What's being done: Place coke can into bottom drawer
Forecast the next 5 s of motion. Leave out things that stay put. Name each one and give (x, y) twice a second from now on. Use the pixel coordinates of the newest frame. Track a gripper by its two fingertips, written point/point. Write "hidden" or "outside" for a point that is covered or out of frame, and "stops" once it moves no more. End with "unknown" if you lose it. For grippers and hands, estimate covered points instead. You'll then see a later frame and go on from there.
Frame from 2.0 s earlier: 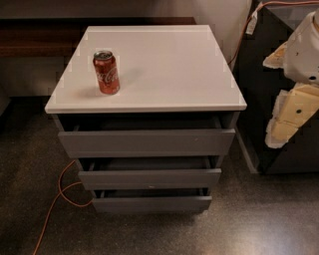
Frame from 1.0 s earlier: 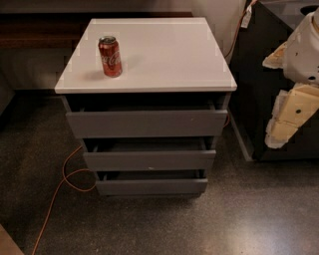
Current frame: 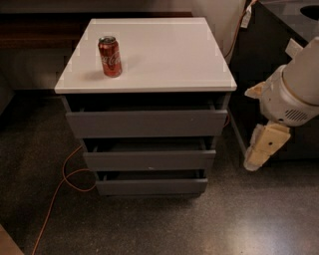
robot gripper: (246, 93)/(250, 168) (232, 107)/(230, 177) (220, 114)/(214, 179) (210, 123)/(207, 186) (202, 135)/(199, 195) (196, 145)/(192, 202) (190, 154)/(188, 208) (186, 161)/(184, 213) (182, 166)/(182, 216) (178, 171)/(179, 219) (179, 174)/(180, 221)

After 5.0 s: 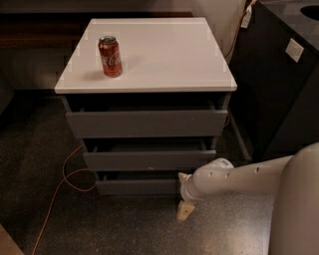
robot gripper: (179, 174)/(180, 221) (179, 173)/(181, 218) (179, 173)/(181, 215) (179, 172)/(181, 212) (178, 171)/(181, 209) (176, 172)/(181, 207) (174, 173)/(179, 208) (172, 173)/(177, 208) (172, 173)/(177, 206) (172, 176)/(174, 195) (172, 180)/(173, 192)

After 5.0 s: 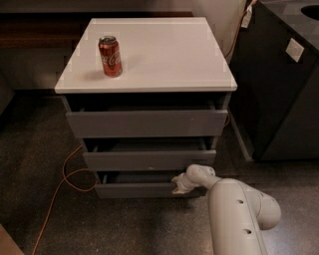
grey bottom drawer: (152, 181) (151, 182) (151, 184) (151, 186) stops
robot gripper: (172, 180)/(173, 192) (172, 182)/(173, 194) (171, 185)/(173, 197) (171, 189)/(172, 201) (170, 194)/(171, 205) stops

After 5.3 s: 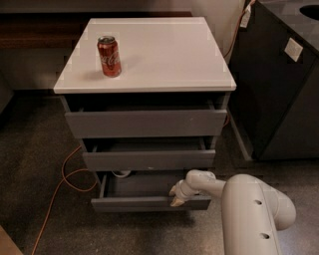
grey bottom drawer: (151, 188) (151, 188) (151, 188) (151, 189) (151, 192) (151, 194) (151, 196) (151, 198) (151, 202) (151, 204) (151, 206)
white bowl: (121, 167) (121, 167) (121, 167) (121, 169) (122, 172) (121, 175) (121, 178) (120, 181) (120, 186) (120, 189) (120, 191)
robot gripper: (170, 194)/(171, 205) (170, 194)/(171, 205) (167, 190)/(170, 206) (171, 193)/(176, 228) (171, 200)/(173, 224) (171, 203)/(173, 223) (172, 207)/(173, 223) (172, 211)/(173, 224) (171, 218)/(173, 232) (171, 221)/(173, 236) (170, 224)/(173, 242)

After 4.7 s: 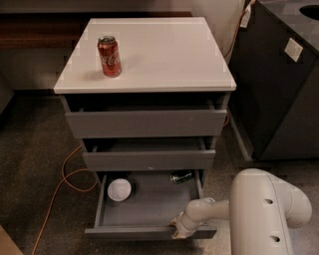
robot gripper: (171, 223)/(173, 237) (170, 225)/(173, 245) (165, 226)/(178, 253) (158, 216)/(174, 253) (153, 205)/(170, 252) (152, 185)/(170, 231) (148, 173)/(169, 218) (147, 171)/(168, 216) (147, 164)/(168, 211) (147, 153)/(169, 202) (147, 139)/(169, 190)

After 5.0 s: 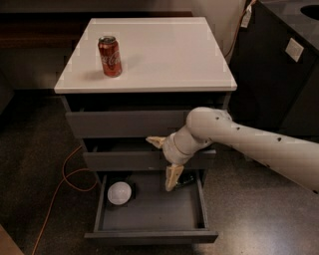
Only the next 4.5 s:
robot gripper: (147, 139)/(169, 190) (147, 120)/(170, 175) (149, 102)/(172, 159) (151, 88)/(173, 146) (151, 72)/(169, 130) (147, 55)/(162, 111) (143, 41)/(151, 95) (141, 32)/(141, 85) (139, 27)/(134, 80) (138, 30)/(131, 80)

